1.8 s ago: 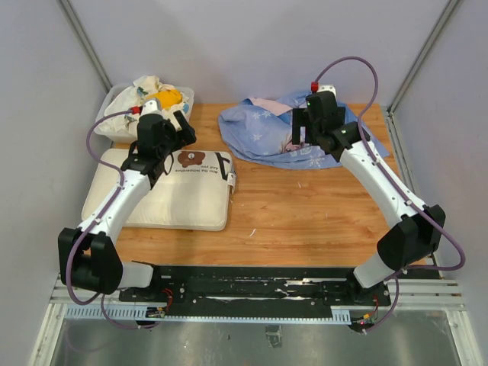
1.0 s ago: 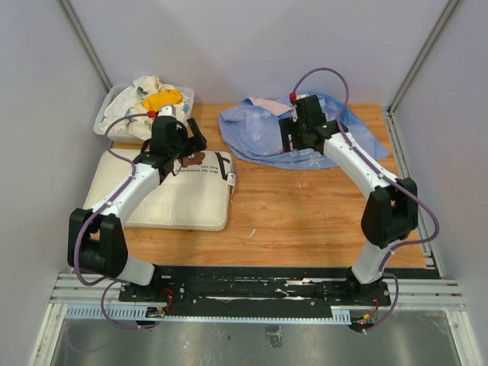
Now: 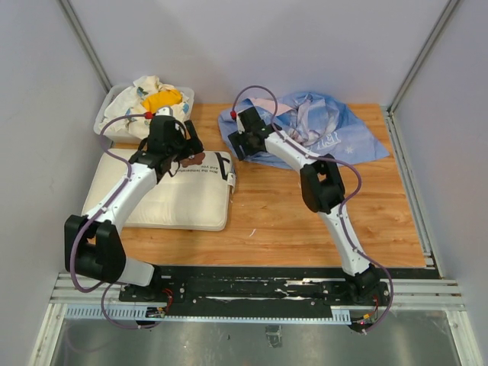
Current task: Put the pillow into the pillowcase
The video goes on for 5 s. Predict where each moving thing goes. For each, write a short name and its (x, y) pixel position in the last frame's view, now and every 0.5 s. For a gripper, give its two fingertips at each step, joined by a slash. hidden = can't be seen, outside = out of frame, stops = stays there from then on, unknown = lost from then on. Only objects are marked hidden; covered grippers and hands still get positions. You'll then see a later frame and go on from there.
blue and pink pillowcase: (299, 133) (302, 134) (306, 147) (311, 159) (311, 159) (311, 159) (311, 159) (311, 158) (308, 146) (310, 144) (313, 144)
robot's left gripper: (177, 152)/(200, 144) (176, 154)/(200, 145) (179, 154)/(202, 146) (183, 155)/(206, 147) (183, 154)/(206, 145) (181, 154)/(204, 146) (180, 157)/(203, 148) (180, 157)/(203, 148) (186, 152)/(209, 143) (217, 146)/(235, 138) (265, 163)/(283, 162)
robot's right gripper: (239, 157)/(254, 150) (255, 151)/(256, 151) (284, 157)/(284, 156) (284, 183)/(294, 178) (265, 153)/(277, 150) (264, 151)/(278, 151) (257, 150)/(270, 151) (266, 148)/(266, 148) (299, 69)/(299, 69) (308, 75)/(308, 75) (321, 65)/(321, 65)

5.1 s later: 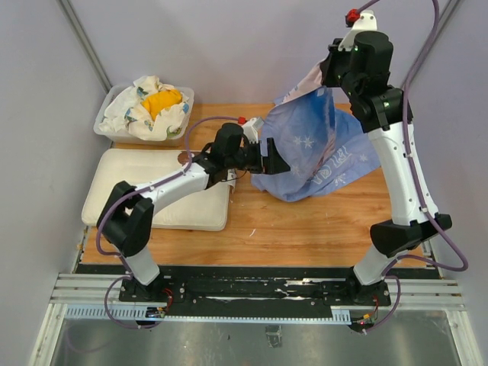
blue and pink pillowcase: (313, 143) (323, 140) (341, 133) (332, 157) (335, 170) (335, 175) stops
robot's left gripper: (273, 167)/(290, 168) (286, 186)/(302, 185) (287, 153)/(303, 147) (261, 145)/(276, 136) (249, 124)/(266, 116) (254, 134)/(271, 127) (286, 147)/(303, 144) (297, 158)/(314, 157) (307, 159)/(324, 157) (313, 155)/(323, 152) (315, 154)/(315, 154)
robot's right gripper: (324, 64)/(324, 64) (333, 60)/(334, 60) (369, 77)/(370, 77) (340, 147)/(341, 147) (302, 201)/(303, 201) (295, 222)/(300, 221) (305, 216)/(316, 215) (325, 218)/(341, 221) (334, 223)/(350, 227) (338, 225)/(355, 229) (341, 224)/(358, 228)

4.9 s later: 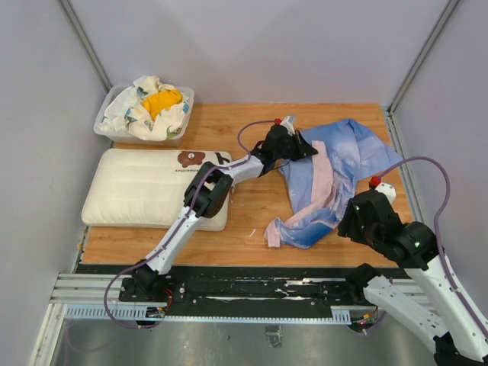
blue and pink pillowcase: (333, 176) (326, 178) (317, 183) (301, 187) (286, 184) (281, 182) (281, 182) (278, 184) (282, 191) (290, 193) (296, 194)
robot's left gripper: (317, 152)/(317, 152) (277, 137)/(277, 137) (256, 144)/(256, 144) (228, 145)/(228, 145) (215, 136)/(215, 136) (214, 145)/(214, 145) (212, 146)/(212, 146) (213, 149)/(213, 149) (215, 147)/(215, 147) stops
robot's right gripper: (341, 225)/(357, 230) (338, 178)/(354, 182) (317, 139)/(335, 142) (303, 150)/(319, 151) (302, 150)/(318, 151) (284, 139)/(302, 137) (292, 146)/(294, 146) (325, 131)/(325, 131) (373, 189)/(375, 189) (358, 168)/(372, 175) (362, 147)/(376, 154)

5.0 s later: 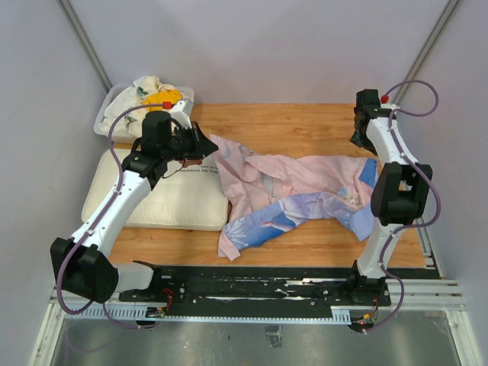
blue and pink pillowcase: (296, 194) (296, 194) (296, 176) (302, 151) (332, 126) (337, 158) (312, 162) (308, 163) stops
robot's left gripper: (217, 147)/(217, 147) (218, 148)/(218, 148) (218, 147)/(218, 147) (223, 87)/(223, 87) (231, 95)/(231, 95) (242, 95)/(242, 95) (250, 97)/(250, 97) (230, 106)/(244, 98) (218, 112)/(236, 106) (221, 157)/(239, 153) (216, 151)/(234, 147)
robot's right gripper: (363, 147)/(377, 154) (366, 164)/(380, 171) (364, 166)/(365, 166) (401, 77)/(401, 78) (444, 75)/(445, 75) (433, 72)/(434, 72) (382, 97)/(383, 98) (361, 105)/(374, 114) (334, 129)/(349, 136) (313, 164)/(325, 169) (333, 165)/(345, 173)

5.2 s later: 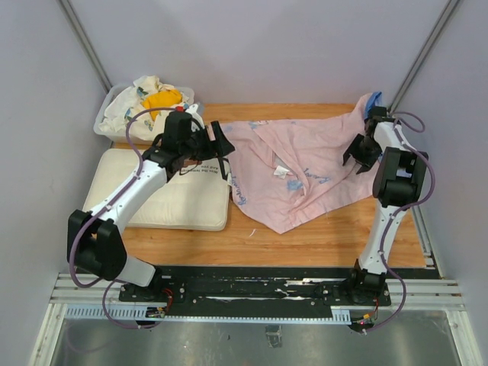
blue and pink pillowcase: (307, 165) (307, 165) (308, 165) (316, 164) (322, 164) stops
robot's left gripper: (215, 152)/(234, 148) (214, 152)/(233, 148) (205, 164)/(226, 160) (205, 172)/(226, 170) (207, 173)/(228, 170) (210, 174)/(230, 172) (209, 176)/(230, 174) (209, 176)/(230, 173) (207, 177)/(228, 175) (211, 182)/(236, 183) (188, 189)/(215, 190)
robot's right gripper: (344, 165)/(356, 173) (327, 151)/(342, 157) (302, 177)/(316, 181) (326, 171)/(340, 177) (328, 173)/(343, 178) (333, 195)/(349, 200) (334, 194)/(347, 197) (331, 191)/(337, 192) (334, 183)/(334, 184) (328, 183)/(328, 183) (326, 186)/(326, 186)

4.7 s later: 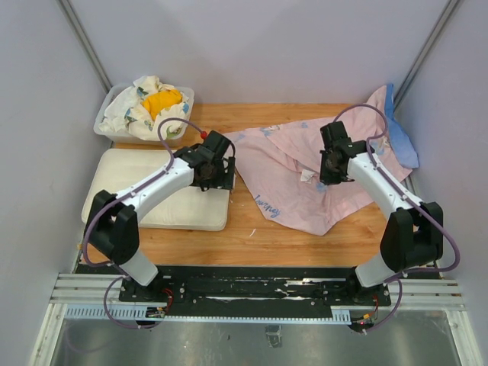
cream pillow with bear print: (159, 189) (159, 189) (160, 189) (175, 190) (211, 192) (225, 187) (235, 186) (243, 183) (239, 166) (240, 160) (243, 159)
blue and pink pillowcase: (322, 163) (322, 163) (322, 163) (322, 163) (323, 163) (323, 161) (324, 160) (326, 158) (331, 157) stops
robot's left gripper: (201, 185)/(227, 187) (185, 196)/(211, 196) (203, 198)/(203, 198) (212, 196)/(212, 196) (240, 204)/(240, 204) (260, 195)/(260, 195) (266, 201)/(266, 202) (274, 198)/(274, 198) (272, 177)/(272, 177) (276, 165)/(277, 165) (281, 169)/(282, 169)
robot's right gripper: (327, 183)/(327, 183) (326, 186)/(326, 186) (326, 185)/(327, 185) (326, 185)/(327, 185) (326, 181)/(326, 181) (325, 179)/(325, 179) (323, 174)/(324, 174) (322, 177)/(323, 177) (323, 185)/(323, 185) (318, 185)/(318, 185) (312, 179)/(312, 179)

